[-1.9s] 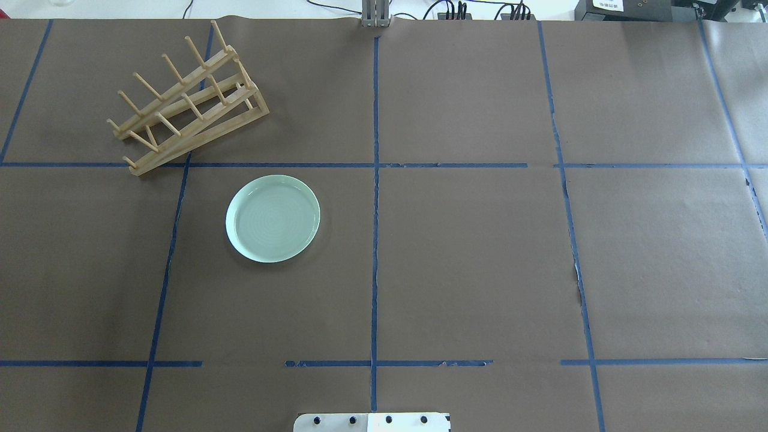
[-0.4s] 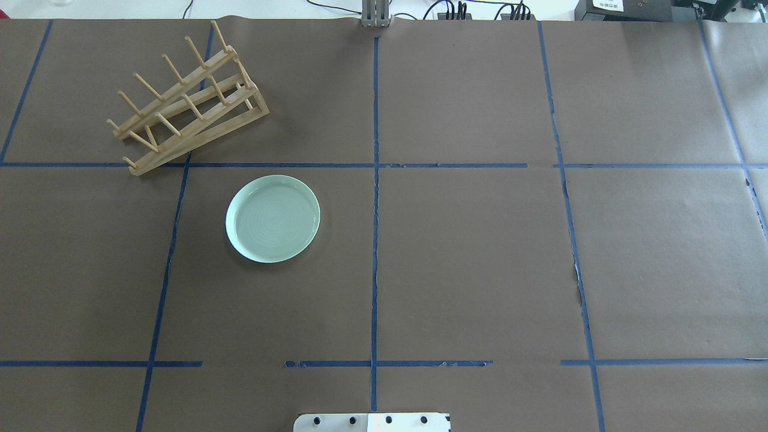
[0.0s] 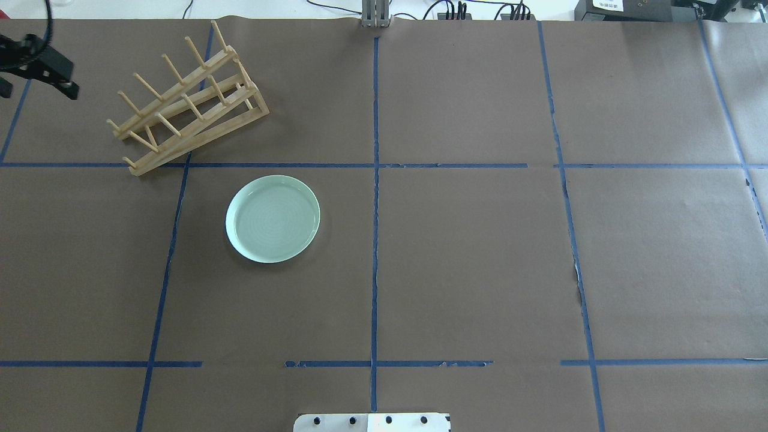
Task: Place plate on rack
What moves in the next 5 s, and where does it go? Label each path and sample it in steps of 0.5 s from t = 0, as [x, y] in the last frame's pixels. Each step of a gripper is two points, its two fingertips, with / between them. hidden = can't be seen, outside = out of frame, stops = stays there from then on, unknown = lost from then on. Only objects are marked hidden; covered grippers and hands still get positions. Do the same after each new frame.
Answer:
robot's left gripper: [13, 93]/[73, 95] [167, 150]/[226, 147] [242, 182]/[294, 178] [275, 201]/[320, 196] [285, 205]/[327, 200] [292, 210]/[329, 205] [295, 214]/[328, 210] [302, 214]/[323, 211] [311, 213]/[318, 213] stops

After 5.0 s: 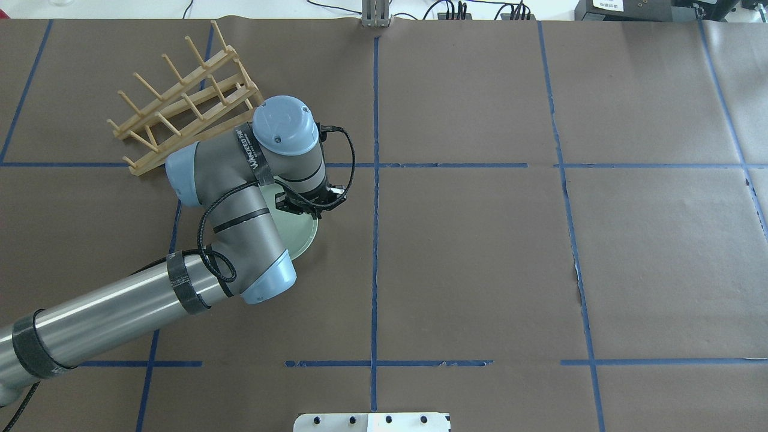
pale green plate: [271, 221] [261, 225] [242, 213] [180, 147] [150, 134] [141, 118] [131, 102] [132, 79] [144, 49] [156, 19] [164, 3]
robot's left gripper: [315, 215]/[317, 214] [308, 216]/[310, 216] [276, 191]/[278, 190] [224, 120]/[226, 119] [192, 101]/[194, 100] [169, 85]/[170, 84] [129, 69]/[130, 68] [97, 64]/[97, 63] [92, 16]/[92, 15] outside outside

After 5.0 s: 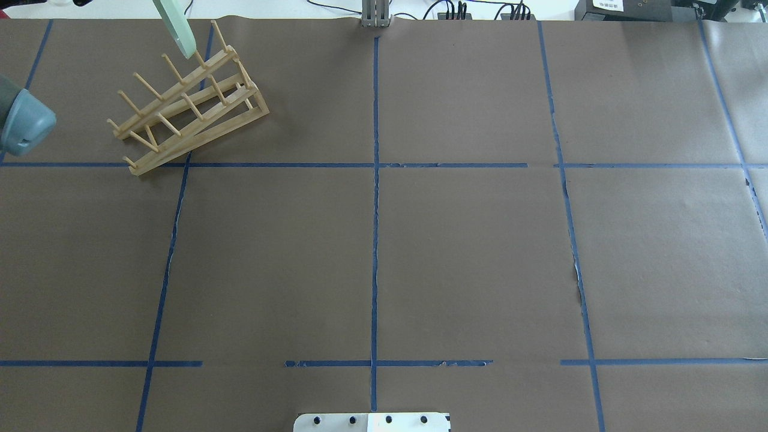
pale green plate: [164, 2] [181, 0] [184, 3] [196, 13] [206, 25] [211, 37] [213, 44] stops
robot's left gripper: outside outside outside outside outside [204, 7]/[204, 6] [209, 14]/[209, 13] [207, 15]/[208, 14] [200, 27]/[209, 4] [190, 30]/outside [137, 13]/outside

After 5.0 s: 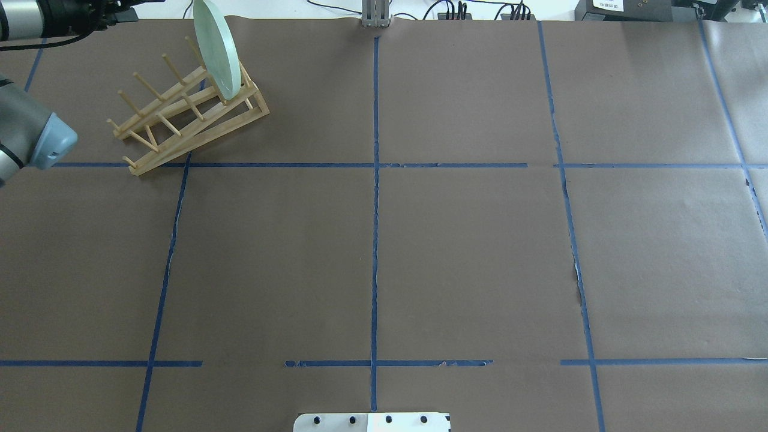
robot's left gripper: [133, 14]/outside [44, 28]/[84, 29] outside/[39, 88] outside outside outside outside outside stops

